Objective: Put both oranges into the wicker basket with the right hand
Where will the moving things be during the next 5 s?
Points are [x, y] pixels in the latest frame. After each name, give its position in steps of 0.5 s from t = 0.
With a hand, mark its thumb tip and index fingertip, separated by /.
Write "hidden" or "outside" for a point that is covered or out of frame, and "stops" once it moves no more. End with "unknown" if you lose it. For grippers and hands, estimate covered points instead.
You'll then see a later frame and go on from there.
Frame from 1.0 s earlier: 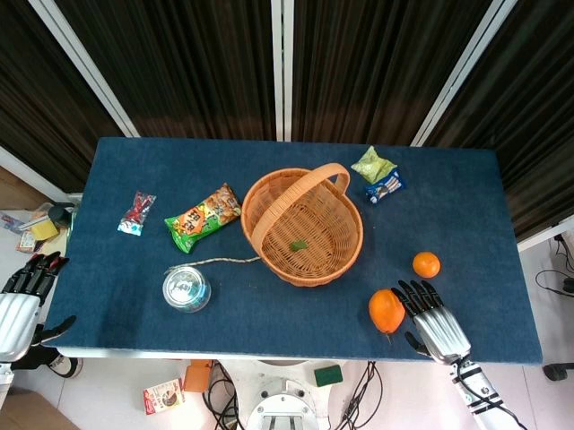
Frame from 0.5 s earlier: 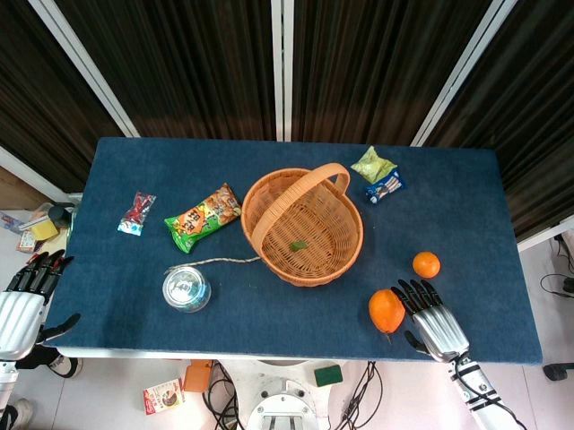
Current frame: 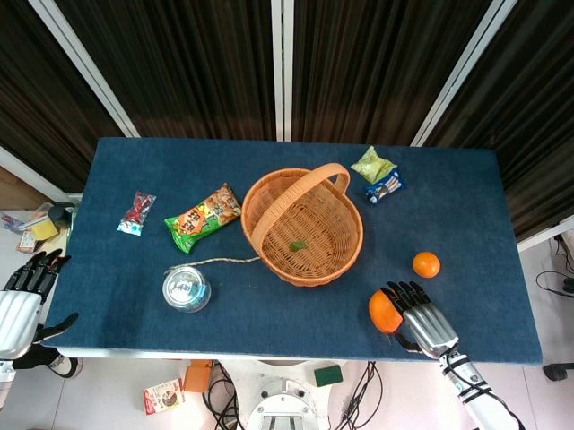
large orange: [387, 310] [386, 310] [387, 311] [392, 304] [389, 276] [360, 237] [323, 225] [300, 230] stops
right robot hand: [396, 333]/[381, 288] [393, 330]/[379, 285] [394, 329]/[380, 287] [398, 323]/[386, 282] [396, 297]/[384, 253] [366, 257]/[354, 213] [330, 242]/[319, 200] [313, 247]/[302, 201] [346, 250]/[339, 195] [425, 269]/[420, 214] [441, 284]/[436, 236]

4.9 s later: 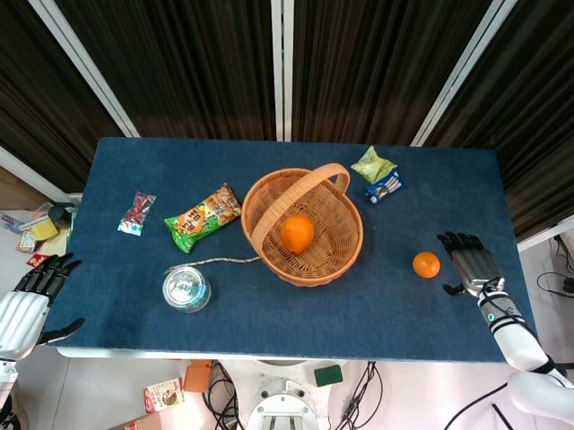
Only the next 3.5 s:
small orange: [426, 264] [425, 263] [422, 261] [408, 246] [356, 237] [317, 242] [324, 246] [325, 251]
left robot hand: [84, 320]/[81, 262] [82, 318]/[79, 261] [82, 319]/[79, 261] [80, 318]/[76, 260] [72, 316]/[67, 258] [65, 314]/[58, 256] [70, 317]/[63, 258] [71, 315]/[63, 257]
right robot hand: [444, 286]/[438, 236] [431, 278]/[427, 237] [424, 274]/[421, 244] [410, 261]/[406, 229] [359, 253]/[353, 219] [325, 255]/[314, 223] [340, 264]/[324, 209] [481, 291]/[490, 231]

